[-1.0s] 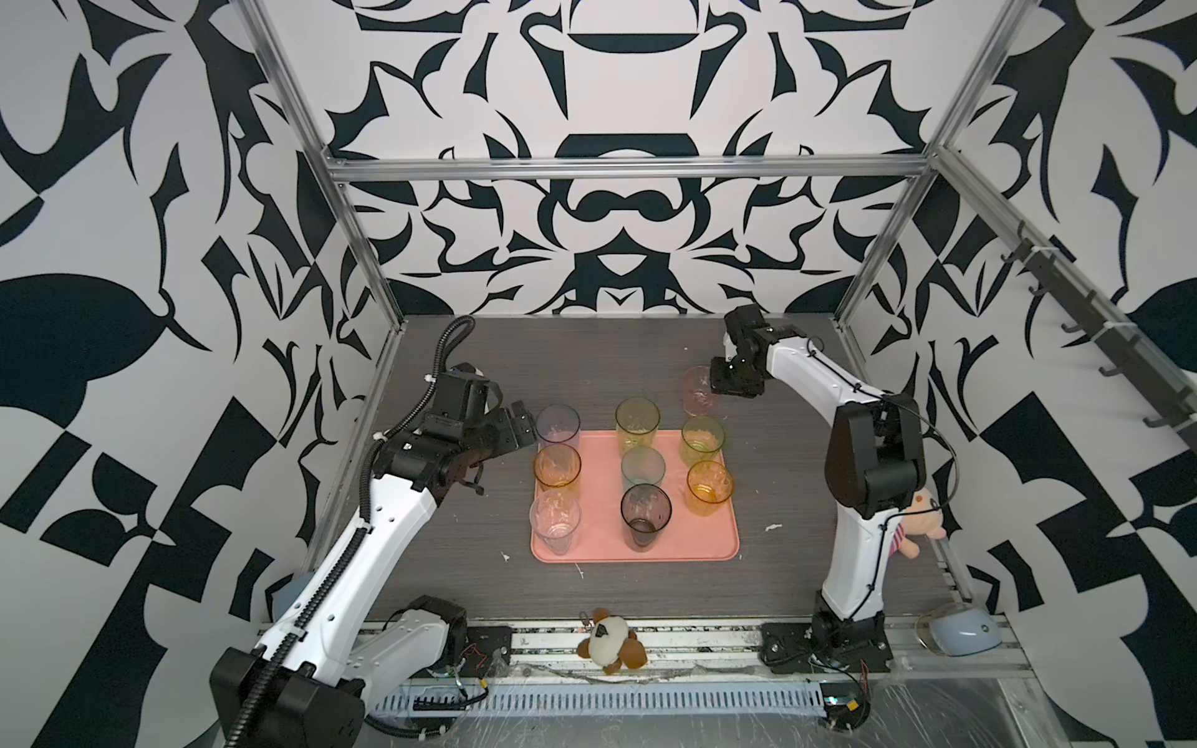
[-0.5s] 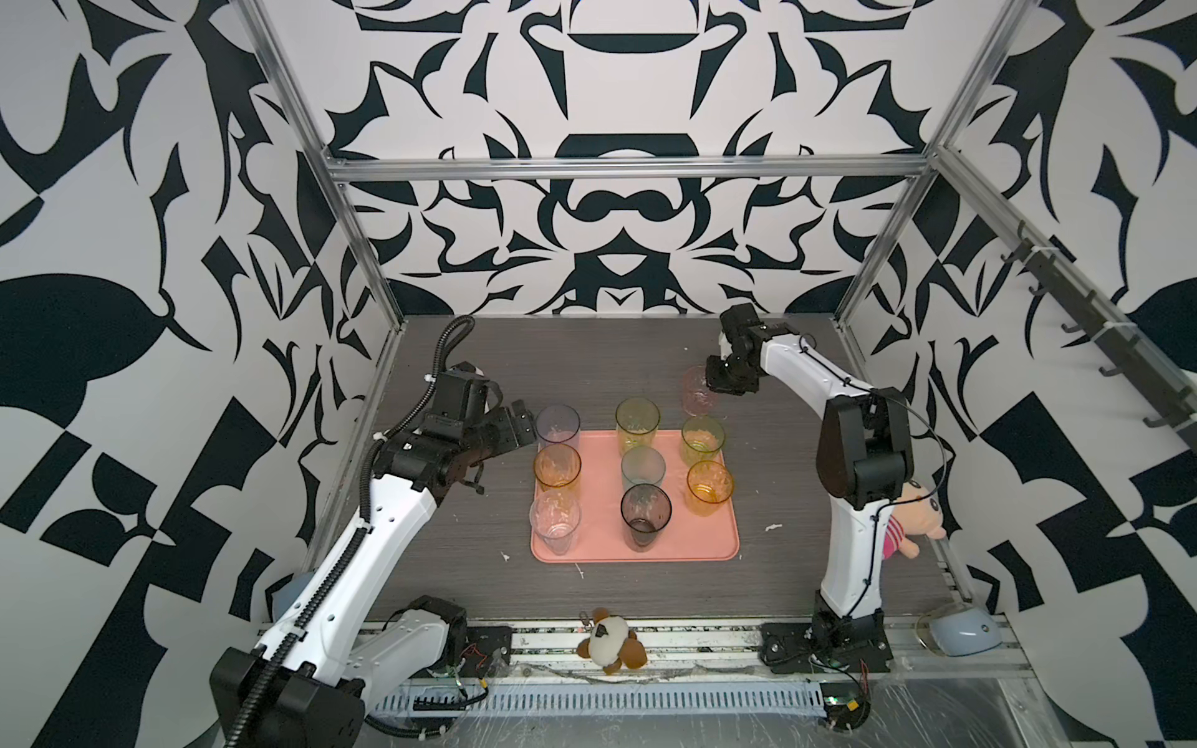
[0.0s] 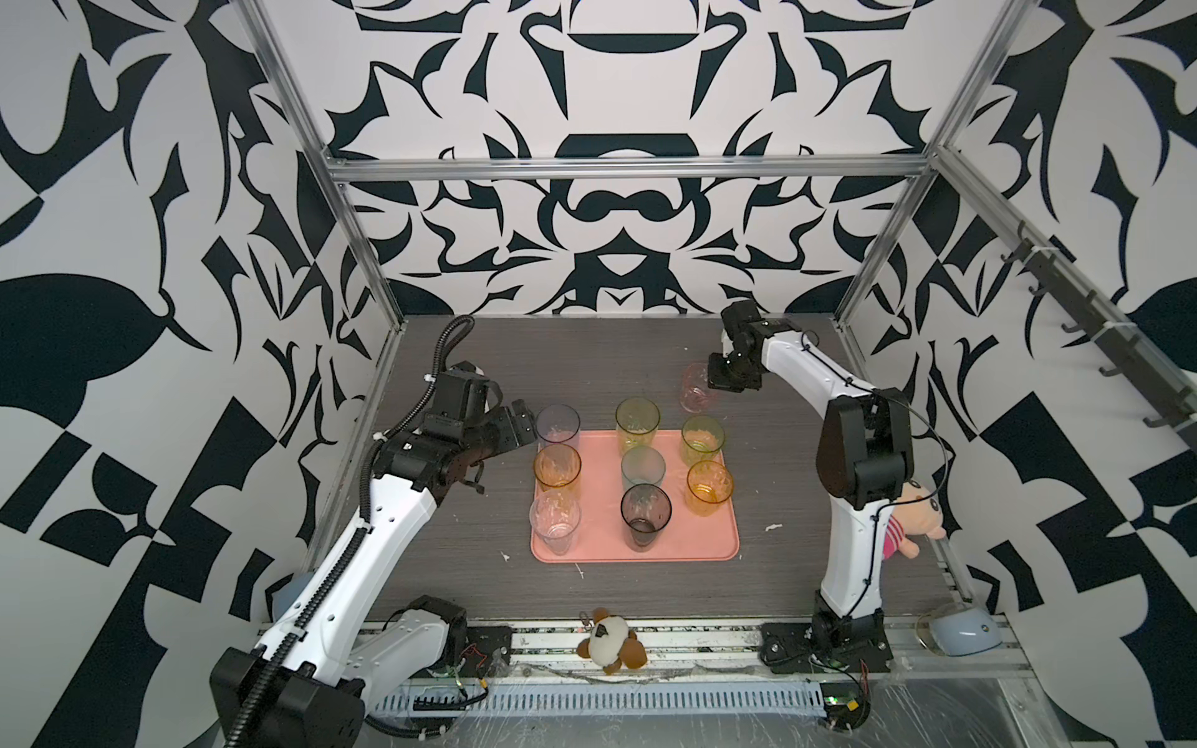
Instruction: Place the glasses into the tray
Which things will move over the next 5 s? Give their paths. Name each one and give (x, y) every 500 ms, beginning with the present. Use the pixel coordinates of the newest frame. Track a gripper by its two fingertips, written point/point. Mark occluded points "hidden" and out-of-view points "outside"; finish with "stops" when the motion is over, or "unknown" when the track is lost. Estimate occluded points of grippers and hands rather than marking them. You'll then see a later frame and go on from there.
pink glass: (694, 387) (710, 379) (732, 378) (756, 398) (741, 460) (722, 511) (713, 526) stops
robot's right gripper: (720, 386)/(721, 386) (734, 381)/(734, 381) (761, 377)/(761, 377) (786, 403)/(786, 403) (770, 459)/(771, 459) (751, 506)/(752, 506) (741, 529)/(741, 529) stops

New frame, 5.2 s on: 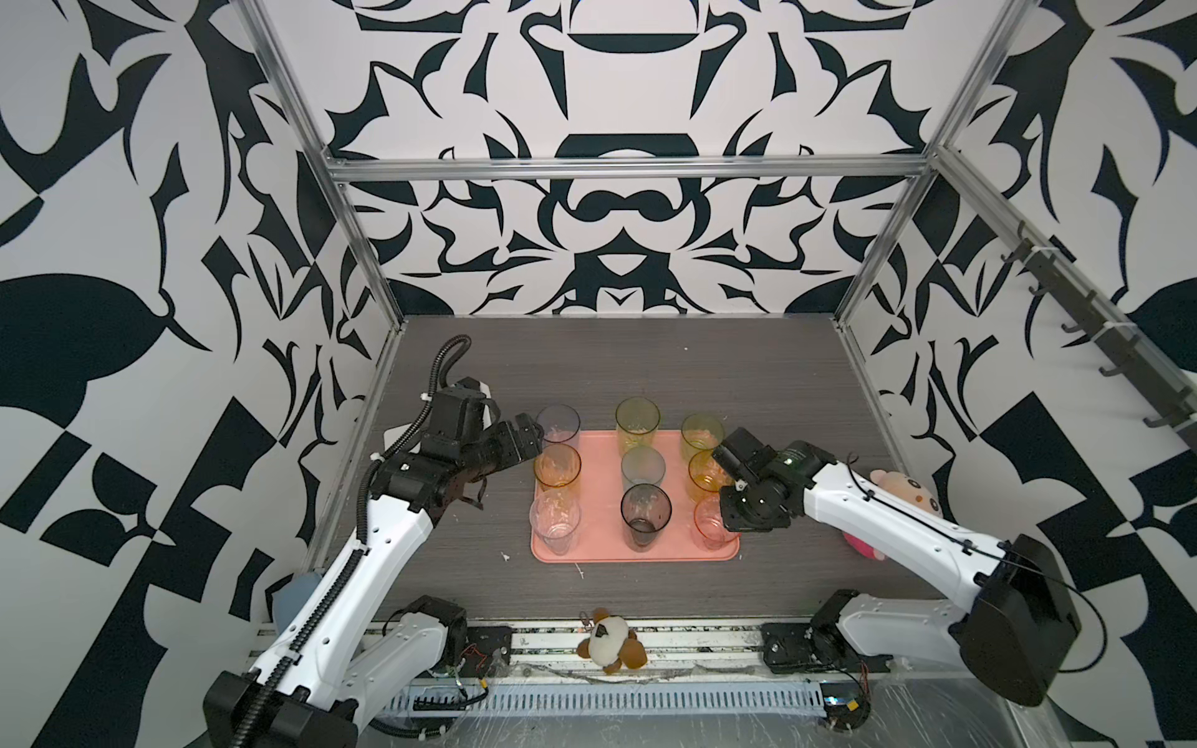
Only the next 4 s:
robot's left gripper: (496, 449)/(542, 431) (492, 447)/(538, 429) (464, 409)/(516, 394) (409, 408)/(463, 394) (401, 425)/(452, 412) (418, 411)/(468, 402) (422, 410)/(471, 402) (431, 431)/(478, 424) (426, 428)/(473, 418)
robot's right gripper: (736, 521)/(743, 521) (733, 506)/(746, 506) (737, 441)/(759, 440) (762, 399)/(806, 403) (764, 418)/(813, 422) (756, 431)/(803, 433) stops

